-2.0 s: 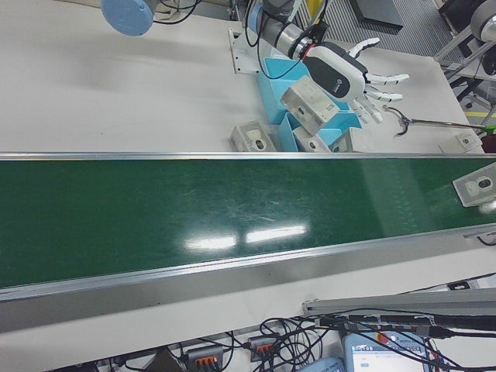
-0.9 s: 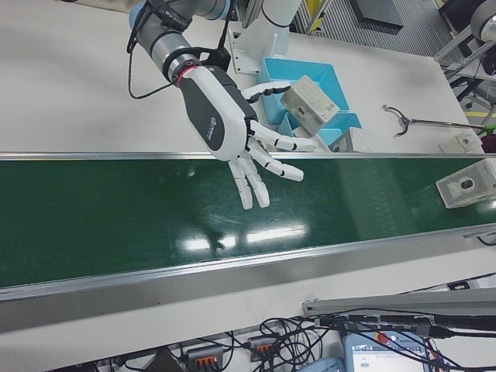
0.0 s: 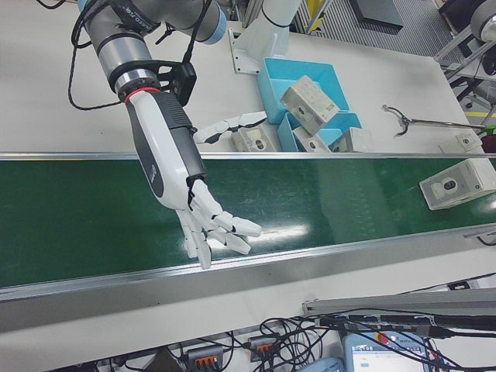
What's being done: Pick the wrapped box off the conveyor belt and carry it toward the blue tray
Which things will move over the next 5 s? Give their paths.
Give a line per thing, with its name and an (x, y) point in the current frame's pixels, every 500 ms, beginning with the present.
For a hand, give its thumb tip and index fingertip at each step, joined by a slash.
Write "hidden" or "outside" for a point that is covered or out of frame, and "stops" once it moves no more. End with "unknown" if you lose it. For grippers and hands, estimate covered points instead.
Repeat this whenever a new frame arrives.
wrapped beige box: (459, 184) (451, 184) (442, 185) (432, 185) (423, 186) (413, 186) (402, 187) (390, 187) (379, 188) (368, 188) (357, 188)
white box with barcode label: (461, 145) (461, 145) (461, 145) (461, 145) (461, 145) (468, 144) (485, 143) hidden hidden hidden hidden
white five-fingered robot hand: (265, 115)/(260, 231) (285, 105)/(291, 211) (298, 103)/(311, 201) (302, 111)/(313, 207) (305, 119)/(316, 213) (307, 124)/(317, 217) (307, 125)/(318, 216) (301, 133)/(308, 226) (295, 140)/(299, 232) (292, 138)/(300, 224) (289, 136)/(301, 216)

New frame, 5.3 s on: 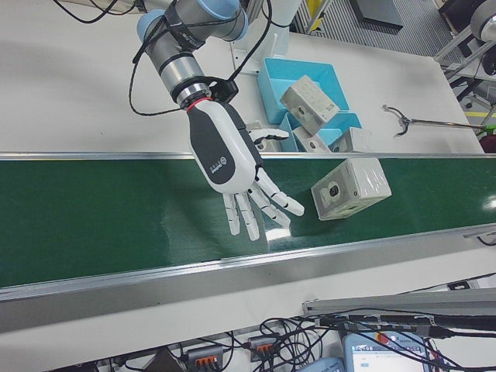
wrapped beige box: (351, 188) (337, 189) (325, 189) (314, 189) (297, 187) (300, 173) (307, 155) (319, 129) (336, 91) (354, 53) (364, 28)
white five-fingered robot hand: (288, 135)/(301, 212) (285, 139)/(295, 216) (286, 142)/(294, 220) (289, 144)/(295, 224) (290, 149)/(296, 224) (300, 138)/(302, 207) (313, 124)/(310, 186) (326, 101)/(322, 158) (339, 66)/(342, 118) (352, 31)/(361, 77) (360, 8)/(374, 50)

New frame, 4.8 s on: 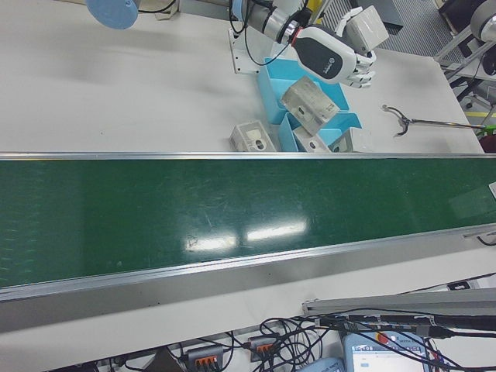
wrapped beige box: (364, 30) (364, 25) (363, 21) (356, 28) (340, 52) (324, 76) (322, 81) (403, 112) (468, 139) (470, 146) hidden
white box with barcode label: (494, 190) (492, 191) (490, 192) (487, 192) (484, 190) (481, 189) (476, 188) (471, 188) (465, 188) (460, 189) (451, 190)
metal reacher tool with green handle: (436, 123) (435, 123) (434, 123) (431, 120) (423, 111) (415, 102) (399, 105) (440, 95) (467, 92) (439, 115) (441, 106)
beige box with printed picture: (351, 144) (351, 144) (351, 144) (351, 144) (351, 144) (351, 144) (351, 144) (351, 144) (351, 144) (351, 144) (376, 114)
white five-fingered robot hand: (360, 9)/(373, 53) (358, 6)/(377, 44) (356, 3)/(381, 34) (352, 11)/(381, 41) (345, 34)/(376, 74) (337, 57)/(371, 106) (296, 107)/(300, 187) (292, 111)/(288, 205) (289, 117)/(283, 215) (291, 130)/(308, 196) (282, 137)/(291, 201)
human hand: outside outside outside (486, 126)/(478, 134) (480, 120)/(472, 131) (474, 115)/(466, 128) (463, 120)/(456, 134) (479, 117)/(474, 128) (490, 117)/(486, 126) (486, 126)/(480, 136) (485, 121)/(479, 133)

